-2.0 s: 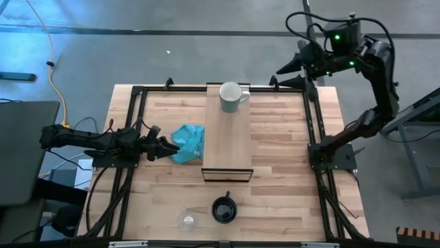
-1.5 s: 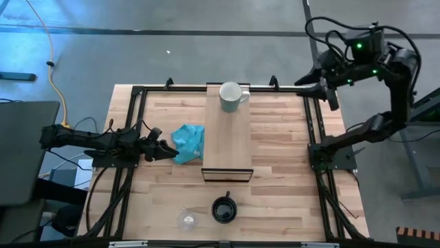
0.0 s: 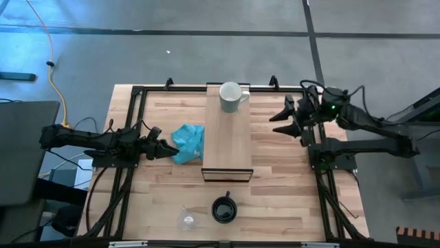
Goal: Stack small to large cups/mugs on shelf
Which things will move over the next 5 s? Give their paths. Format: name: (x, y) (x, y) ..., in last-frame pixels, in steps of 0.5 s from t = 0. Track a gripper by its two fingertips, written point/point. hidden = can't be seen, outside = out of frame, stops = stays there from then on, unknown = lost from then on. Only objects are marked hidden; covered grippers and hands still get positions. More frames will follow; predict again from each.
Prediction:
robot's right gripper: (273, 130)/(270, 121) (270, 144)/(265, 135) (255, 159)/(250, 151) (253, 172)/(247, 165) (255, 187)/(251, 178) (255, 197)/(252, 188) (248, 207)/(245, 198) (237, 202)/(235, 193) (238, 202)/(235, 193) (231, 200)/(229, 191) (221, 209)/(219, 199)

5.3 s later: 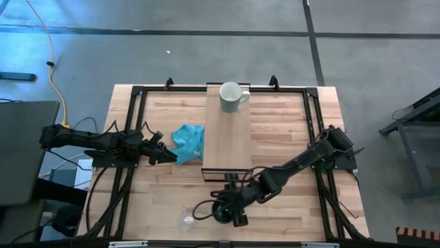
black mug: (224, 209) (224, 209) (224, 209) (224, 209) (224, 209) (224, 210) (225, 215) (226, 218) (225, 224) stops
robot's left gripper: (178, 157)/(177, 161) (178, 157)/(177, 161) (178, 157)/(177, 160) (178, 157)/(177, 160) (178, 157)/(177, 160) (178, 157)/(177, 160) (178, 157)/(177, 160) (177, 157)/(177, 161) (177, 157)/(177, 161) (177, 158)/(177, 161) (175, 166)/(171, 170)
robot's right gripper: (222, 210)/(220, 200) (223, 207)/(222, 197) (222, 208)/(220, 198) (220, 205)/(219, 198) (222, 204)/(221, 197) (222, 204)/(221, 197) (225, 210)/(225, 204) (231, 214)/(232, 208) (230, 220)/(230, 214) (228, 219)/(227, 209) (237, 221)/(233, 211)

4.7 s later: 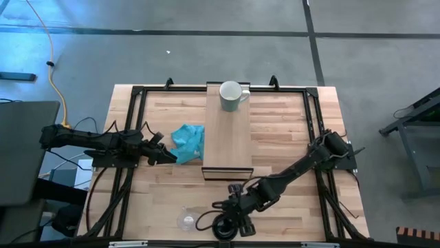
robot's left gripper: (177, 159)/(176, 162) (173, 170)/(170, 174) (174, 169)/(171, 173) stops
robot's right gripper: (231, 223)/(228, 212) (247, 219)/(242, 209) (240, 212)/(234, 203) (236, 212)/(230, 204) (234, 216)/(228, 207) (234, 219)/(229, 211) (236, 218)/(233, 214) (243, 223)/(241, 219) (239, 224)/(237, 218) (244, 224)/(241, 214) (239, 223)/(235, 212)

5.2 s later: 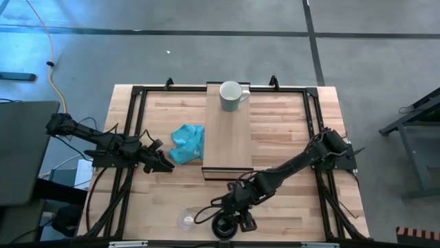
black mug: (225, 225) (225, 225) (225, 225) (225, 225) (225, 225) (225, 225) (227, 222) (226, 219) (225, 217) (226, 217) (228, 213)
robot's right gripper: (234, 222)/(231, 211) (227, 220)/(224, 209) (224, 223)/(223, 213) (223, 220)/(223, 212) (225, 219)/(224, 211) (224, 216)/(224, 210) (225, 212)/(225, 212) (226, 210)/(226, 210) (226, 206)/(226, 206) stops

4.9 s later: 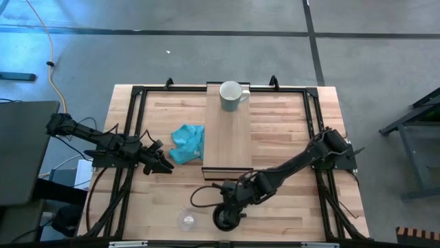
black mug: (227, 216) (233, 200) (240, 184) (244, 168) (243, 154) (241, 143) (239, 135) (237, 127) (235, 124) (234, 119) (233, 119)
robot's left gripper: (174, 168)/(172, 173) (174, 168)/(172, 173) (175, 165)/(174, 169) (177, 160)/(176, 164) (177, 158)/(177, 162) (177, 157)/(177, 160) stops
robot's right gripper: (228, 206)/(228, 206) (235, 195)/(235, 195) (242, 175)/(242, 175) (245, 157)/(245, 157) (244, 144)/(244, 144) (243, 128)/(243, 128) (244, 120)/(244, 120) (241, 113)/(241, 113) (238, 116)/(238, 116) (236, 107)/(236, 107) (235, 110)/(235, 110)

